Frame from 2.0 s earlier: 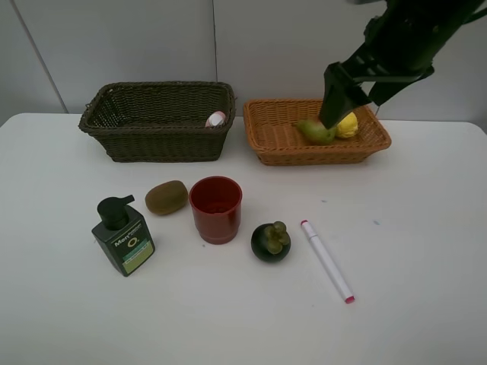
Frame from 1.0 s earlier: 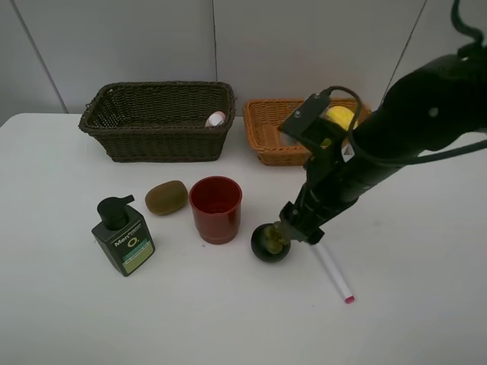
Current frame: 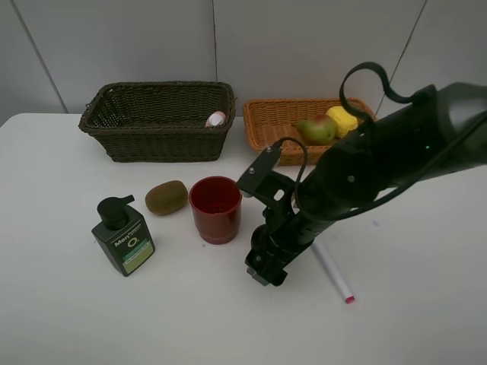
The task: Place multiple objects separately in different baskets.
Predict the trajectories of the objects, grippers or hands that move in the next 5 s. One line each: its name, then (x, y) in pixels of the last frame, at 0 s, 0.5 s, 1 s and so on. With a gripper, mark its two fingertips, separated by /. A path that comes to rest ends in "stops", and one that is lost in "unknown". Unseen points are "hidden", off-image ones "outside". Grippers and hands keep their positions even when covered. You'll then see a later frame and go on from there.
dark mangosteen: (271, 242) (271, 242) (268, 245) (266, 247) (266, 239) (270, 219) (294, 151) (319, 97) (334, 100) (347, 111) (349, 116)
right gripper: (259, 280)/(283, 240) (259, 280)/(283, 240) (259, 280)/(280, 242) (259, 280)/(278, 243) (262, 272)/(280, 234) (269, 255)/(287, 215) (295, 178)/(309, 146) (319, 115)/(332, 93) (330, 109)/(348, 98) (339, 115)/(362, 110) (340, 120)/(364, 114)

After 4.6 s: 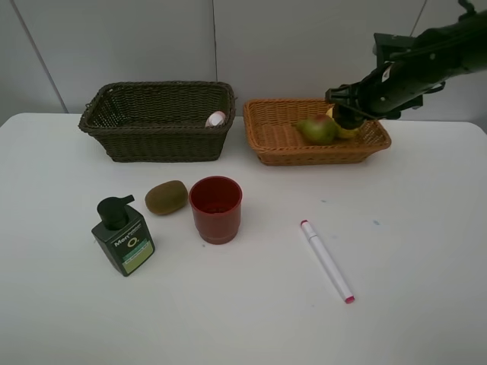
dark mangosteen: (348, 114) (350, 116) (350, 119) (349, 124) (350, 135) stops
right gripper: (339, 118)/(363, 113) (340, 120)/(364, 114) (340, 121)/(366, 115) (339, 120)/(368, 116) (336, 119)/(374, 119) (337, 119)/(376, 120) (339, 120)/(380, 120) (339, 120)/(385, 118) (313, 191)/(366, 184) (308, 262)/(362, 249) (305, 284)/(357, 268)

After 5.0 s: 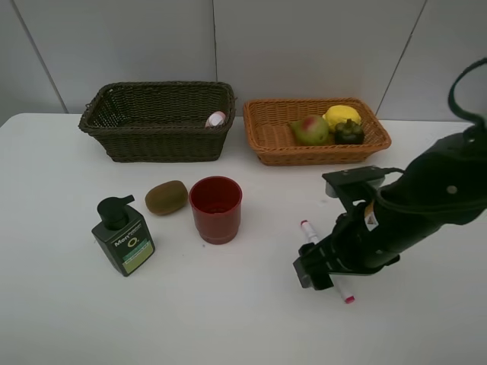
white marker with pink ends: (327, 262) (327, 262) (327, 262) (327, 262) (327, 262) (325, 263) (325, 262) (328, 260) (332, 220) (336, 160) (326, 106)
right gripper: (304, 285)/(356, 269) (304, 277)/(354, 261) (306, 280)/(355, 264) (307, 283)/(355, 266) (308, 283)/(352, 267) (321, 281)/(341, 273) (326, 279)/(339, 275) (329, 276)/(342, 272) (332, 240)/(347, 234) (336, 184)/(353, 178) (327, 131)/(345, 124)

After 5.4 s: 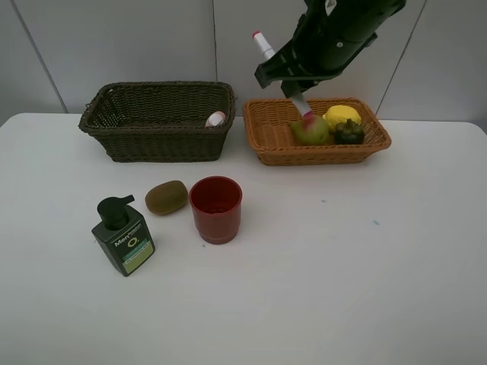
white marker with pink ends: (283, 75) (234, 57) (215, 63) (196, 70) (179, 80) (180, 93) (180, 105) (174, 132) hidden hidden hidden
right gripper: (288, 95)/(302, 90) (240, 78)/(252, 73) (216, 90)/(228, 84) (193, 102)/(205, 96) (173, 116)/(185, 109) (173, 124)/(185, 118) (175, 128)/(183, 118) (179, 130)/(173, 110) (179, 129)/(172, 108) (185, 100)/(173, 75) (195, 59)/(186, 31)

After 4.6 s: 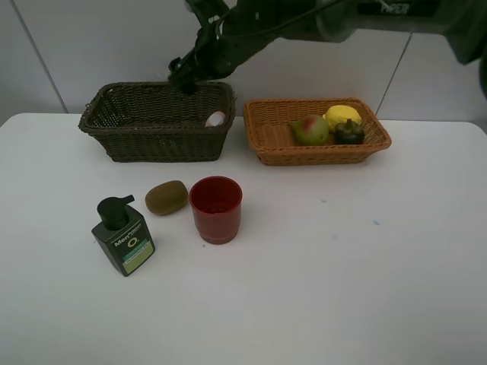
right gripper: (186, 94)/(174, 67) (198, 51)/(190, 24) (250, 36)/(243, 19) (315, 68)/(306, 50) outside outside outside outside outside outside outside

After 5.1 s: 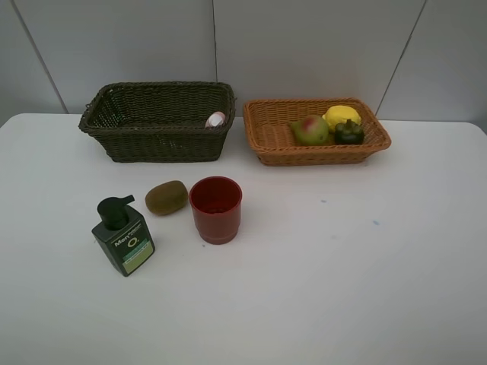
left gripper: outside outside outside outside outside (42, 186)/(46, 167) (79, 206)/(72, 180) (114, 225)/(98, 192) (123, 234)/(103, 201) (131, 243)/(109, 209) (139, 252)/(116, 218)

